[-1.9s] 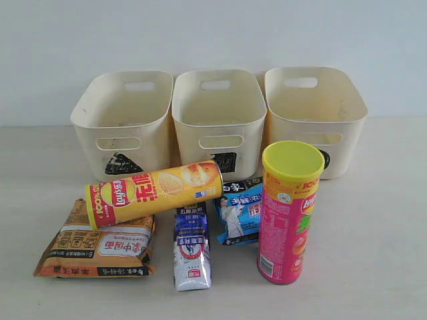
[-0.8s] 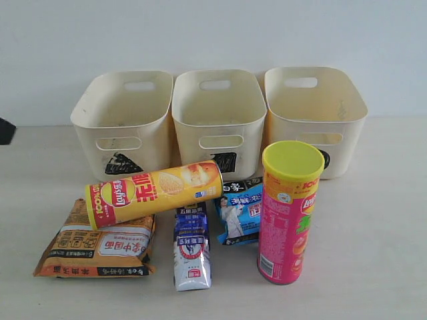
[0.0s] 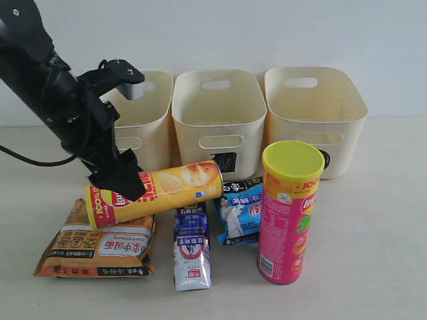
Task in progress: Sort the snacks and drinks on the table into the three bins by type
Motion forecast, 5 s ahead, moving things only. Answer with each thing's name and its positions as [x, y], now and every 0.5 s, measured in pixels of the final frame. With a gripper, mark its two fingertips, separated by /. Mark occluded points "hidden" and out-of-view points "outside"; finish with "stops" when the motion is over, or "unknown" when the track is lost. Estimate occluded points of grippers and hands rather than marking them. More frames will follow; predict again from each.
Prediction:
yellow Lay's chip can: [154, 193] [154, 193] [154, 193] [147, 181] [127, 117] [111, 65] [112, 52] [119, 69] [122, 101] [130, 129] [130, 129]
robot's left gripper: [118, 161]/[141, 198] [135, 168]/[156, 202] [141, 185]/[161, 214] [139, 176]/[155, 200] [124, 129]/[142, 152] [97, 55]/[132, 68] [98, 58]/[131, 66] [109, 79]/[140, 83] [104, 85]/[141, 90] [98, 62]/[132, 68] [94, 69]/[96, 70]

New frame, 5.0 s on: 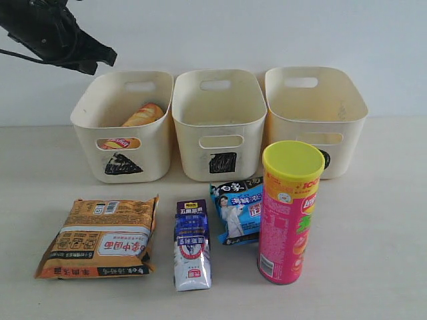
pink Lay's chip can: [288, 213] [288, 213] [288, 213] [288, 213] [288, 213] [288, 213] [288, 213] [289, 211] [287, 197] [282, 173] [220, 124]
robot's left gripper: [93, 70]/[95, 71] [109, 95]/[112, 96] [169, 141]/[171, 142] [223, 196]/[230, 207] [229, 185]/[267, 246] [245, 173]/[285, 218] [273, 176]/[312, 225] [282, 172]/[321, 216] [291, 179]/[315, 207] [294, 150]/[323, 169] [223, 99]/[254, 109]

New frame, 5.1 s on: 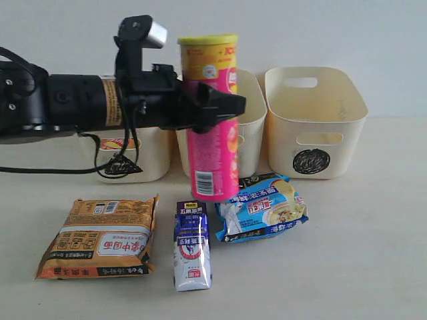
pink Lay's chip can: [211, 117] [148, 67] [139, 65] [130, 64] [124, 67] [131, 84] [150, 97] stops
robot's left gripper: [210, 94]/[240, 103] [147, 50]/[178, 54] outside/[118, 4] [114, 43]/[145, 54] [113, 44]/[147, 56] [106, 36]/[152, 51] outside outside [45, 25]/[48, 26] [52, 61]/[55, 62] [20, 93]/[23, 94]

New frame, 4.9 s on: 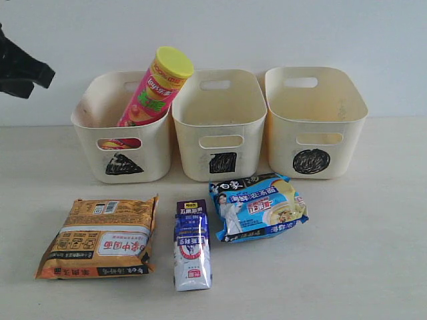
blue and white milk carton: [192, 252] [192, 252] [192, 252] [192, 252] [192, 252] [192, 252] [175, 233] [181, 176] [234, 99] [227, 85] [228, 96]
robot's left gripper: [25, 91]/[28, 92] [88, 162]/[91, 163] [165, 238]/[195, 257] [170, 230]/[233, 256] [173, 238]/[226, 255] [184, 248]/[215, 259] [165, 233]/[197, 245] [173, 170]/[204, 185] [227, 89]/[256, 106] [222, 74]/[247, 88] [226, 75]/[249, 90]

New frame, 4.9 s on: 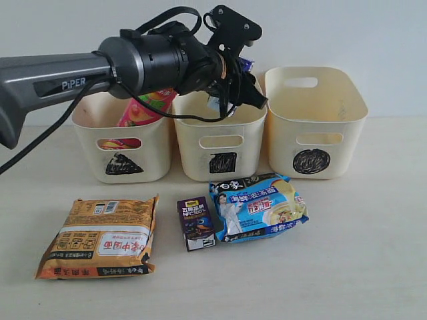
blue and white milk carton: [230, 87] [219, 135] [206, 143] [206, 143] hidden hidden hidden hidden hidden hidden hidden
purple juice box: [196, 223] [196, 223] [196, 223] [196, 223] [196, 223] [196, 223] [196, 223] [196, 223] [196, 224] [180, 222] [190, 169]
robot's left gripper: [226, 75]/[249, 89] [219, 71]/[254, 93] [215, 65]/[228, 72] [221, 130]/[224, 132] [210, 183]/[213, 184] [194, 194]/[197, 195] [172, 186]/[220, 194] [169, 203]/[215, 212] [174, 220]/[218, 229] [171, 222]/[200, 232] [163, 173]/[193, 186]

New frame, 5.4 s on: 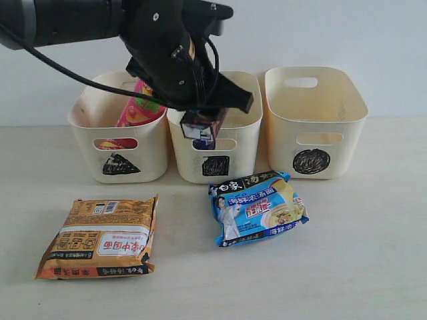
purple juice box: [205, 117] [213, 111] [221, 105] [229, 99] [228, 117] [226, 135] [225, 146] stops
robot's left gripper: [192, 105]/[222, 115] [206, 68]/[232, 75] [221, 75]/[245, 83] [216, 75]/[246, 85] [209, 76]/[233, 86] [177, 71]/[180, 72] [143, 91]/[146, 92] [75, 121]/[78, 122] [40, 127]/[44, 128] outside outside

